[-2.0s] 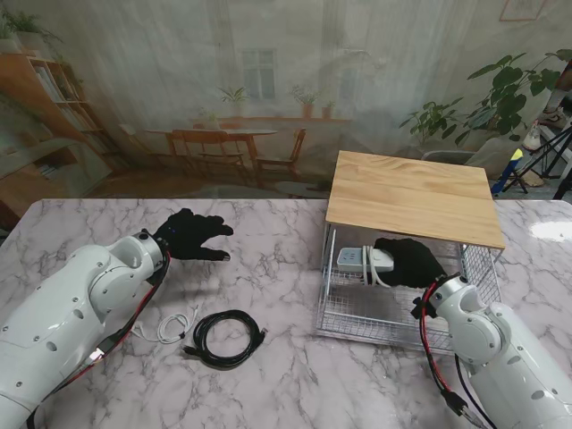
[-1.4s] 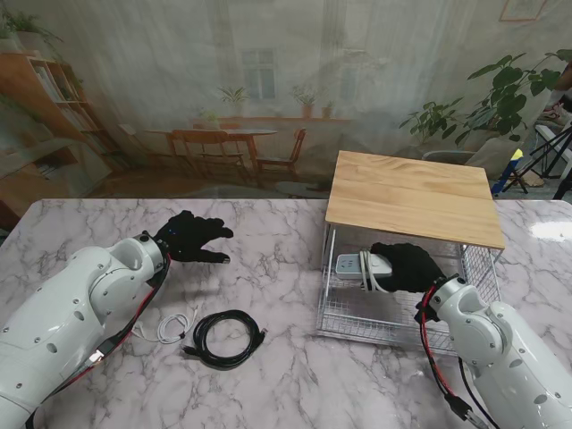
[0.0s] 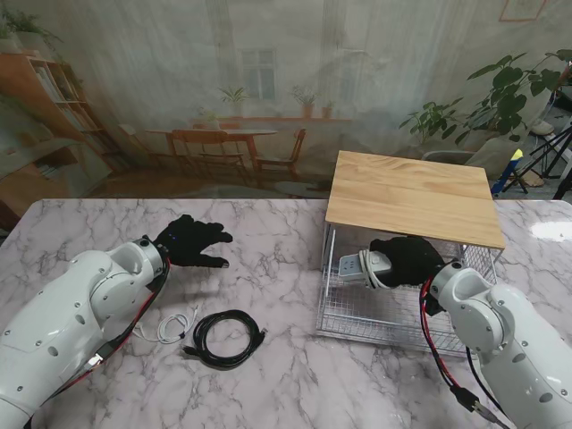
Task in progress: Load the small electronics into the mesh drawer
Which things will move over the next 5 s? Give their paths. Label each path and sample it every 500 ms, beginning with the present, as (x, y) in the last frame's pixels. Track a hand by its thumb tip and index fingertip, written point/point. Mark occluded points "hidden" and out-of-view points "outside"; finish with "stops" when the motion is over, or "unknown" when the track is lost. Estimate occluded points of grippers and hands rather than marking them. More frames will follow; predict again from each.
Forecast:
white power strip with cord: (368, 265) (373, 281) (373, 290) (390, 291) stops
left hand: (227, 265)/(231, 240) (227, 266)/(231, 241) (227, 267)/(231, 241) (227, 267)/(231, 241) (226, 266)/(231, 241) (225, 266)/(230, 240) (224, 265)/(229, 239) (224, 265)/(229, 239) (227, 277)/(236, 251) (232, 297)/(247, 271) (237, 318)/(257, 292)
right hand: (376, 280)/(371, 247) (376, 293)/(370, 251) (374, 300)/(370, 252) (396, 293)/(368, 255) (391, 304)/(373, 257) (391, 304)/(372, 262) (390, 307)/(377, 262) (389, 307)/(379, 259) (385, 312)/(375, 262) (380, 323)/(370, 270) (376, 334)/(365, 277)

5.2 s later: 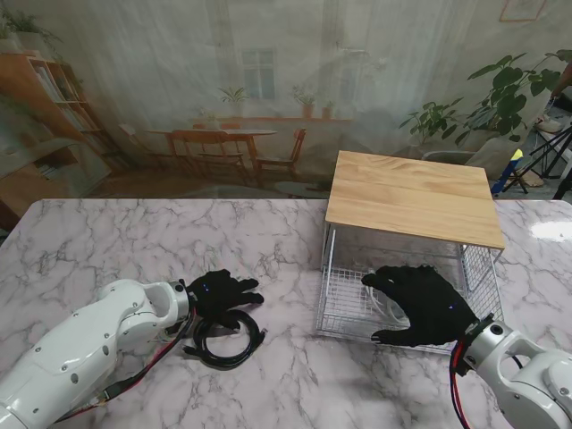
coiled black cable: (226, 339) (228, 334) (230, 329) (232, 327) (234, 325) (234, 326) (231, 330) (229, 333) (228, 327) (226, 320) (227, 309)
left hand: (239, 326)/(262, 300) (244, 319)/(263, 300) (249, 311)/(264, 299) (247, 312)/(264, 298) (244, 316)/(263, 298) (242, 318)/(262, 299) (246, 316)/(262, 302) (250, 314)/(263, 304) (249, 307)/(262, 297) (247, 299)/(257, 290) (244, 286)/(254, 278)

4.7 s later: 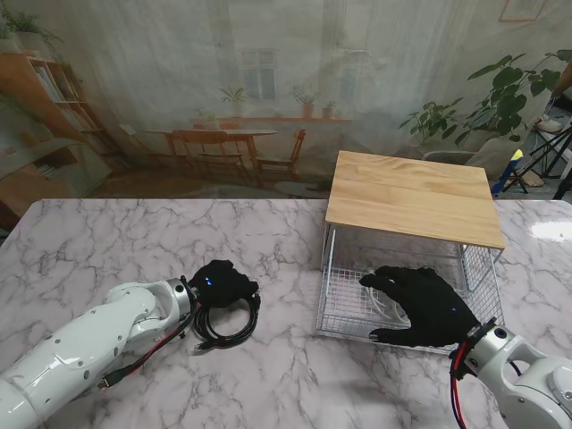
coiled black cable: (226, 320) (227, 301) (230, 280) (257, 251) (286, 235) (302, 235) (316, 246) (340, 265) (368, 272) (383, 277) (369, 276)
left hand: (247, 298)/(256, 290) (242, 276)/(252, 268) (243, 259)/(253, 252) (268, 227)/(278, 220) (296, 208)/(307, 202) (311, 207)/(322, 201) (309, 208)/(321, 194) (288, 202)/(304, 170) (241, 212)/(253, 178) (211, 237)/(219, 210) (207, 251)/(216, 225)
right hand: (371, 336)/(361, 282) (369, 333)/(360, 278) (367, 329)/(360, 274) (355, 299)/(355, 245) (341, 264)/(346, 215) (319, 253)/(326, 217) (318, 251)/(324, 235) (342, 250)/(342, 236) (370, 256)/(373, 241) (384, 263)/(385, 247) (370, 264)/(371, 246)

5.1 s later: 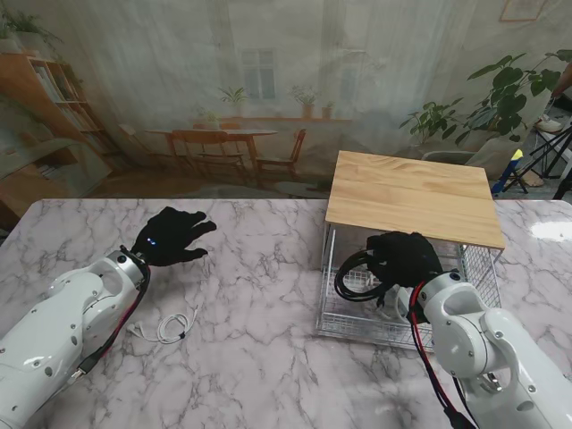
coiled black cable: (366, 275) (365, 278) (363, 282) (361, 285) stops
left hand: (206, 253)/(215, 227) (207, 255)/(216, 229) (208, 257)/(217, 232) (208, 259)/(218, 234) (199, 281)/(212, 254) (189, 303)/(207, 275) (180, 315)/(207, 296) (175, 323)/(199, 309) (178, 323)/(198, 311) (180, 319)/(197, 309) (181, 315)/(196, 304)
right hand: (368, 265)/(368, 246) (372, 262)/(375, 242) (376, 259)/(383, 238) (380, 256)/(391, 234) (381, 262)/(393, 239) (382, 268)/(396, 243) (382, 269)/(397, 245) (382, 270)/(398, 246) (382, 270)/(398, 246) (384, 268)/(400, 244) (386, 266)/(402, 243)

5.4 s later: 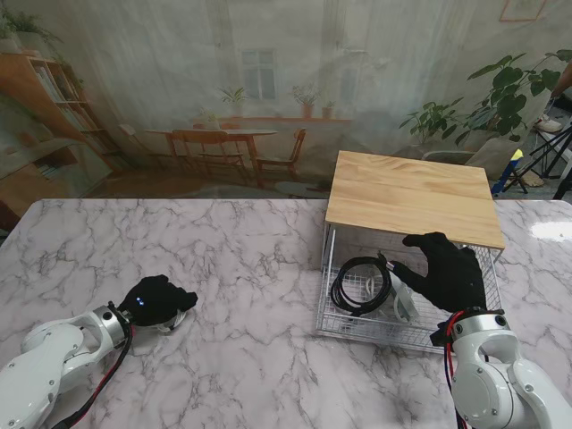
coiled thin white cable: (168, 319) (173, 297) (192, 270) (217, 246) (252, 233) (285, 227) (303, 224) (317, 220) (326, 217) (342, 222) (378, 234)
left hand: (181, 311)/(195, 300) (185, 285)/(198, 275) (200, 257)/(212, 248) (225, 229)/(237, 220) (259, 214)/(274, 206) (289, 206)/(305, 200) (304, 206)/(321, 200) (313, 208)/(332, 197) (318, 215)/(336, 198) (307, 214)/(324, 186) (274, 227)/(284, 202)
right hand: (388, 265)/(404, 241) (386, 264)/(401, 240) (383, 260)/(396, 237) (374, 255)/(386, 231) (347, 257)/(360, 227) (320, 255)/(335, 223) (301, 244)/(323, 214) (300, 231)/(322, 205) (318, 224)/(333, 207) (340, 221)/(347, 209) (377, 232)/(385, 220)

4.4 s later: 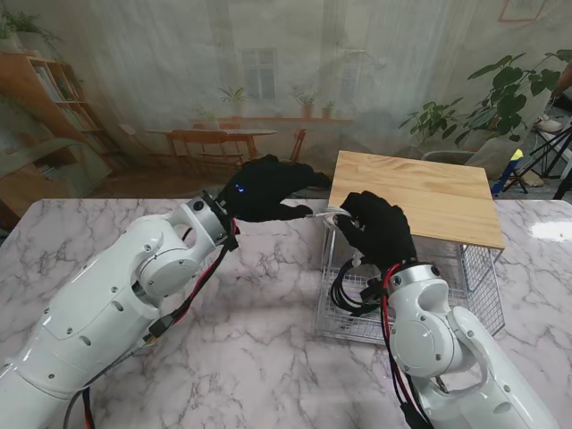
white power strip with cord: hidden hidden (393, 295) (393, 295) (393, 295) (393, 295) (393, 295) (394, 294) (396, 292) (397, 288) (396, 276)
coiled black cable: (361, 286) (361, 286) (361, 286) (361, 286) (361, 286) (361, 286) (361, 286) (361, 286) (360, 285) (357, 285) (358, 271)
coiled thin white cable: (337, 221) (373, 232) (410, 244) (434, 284) (441, 306) hidden (442, 307) (442, 307) (442, 307) (442, 307) (441, 293)
wire mesh drawer: (408, 295) (408, 295) (408, 295) (408, 295) (408, 295) (408, 295) (408, 295) (408, 295) (408, 295) (408, 293) (407, 278)
left hand: (312, 213)/(330, 183) (278, 225)/(290, 200) (245, 238)/(250, 216) (234, 248)/(237, 228) (233, 254)/(235, 234) (226, 258)/(227, 238) (223, 260)/(223, 240) stops
right hand: (335, 219)/(342, 207) (372, 230)/(379, 218) (409, 241)/(416, 229) (424, 260)/(432, 241) (414, 271)/(428, 241) (385, 302)/(400, 270) (367, 325)/(384, 297) (368, 331)/(378, 305) (374, 334)/(370, 311) (377, 331)/(370, 310) (378, 312)/(372, 291)

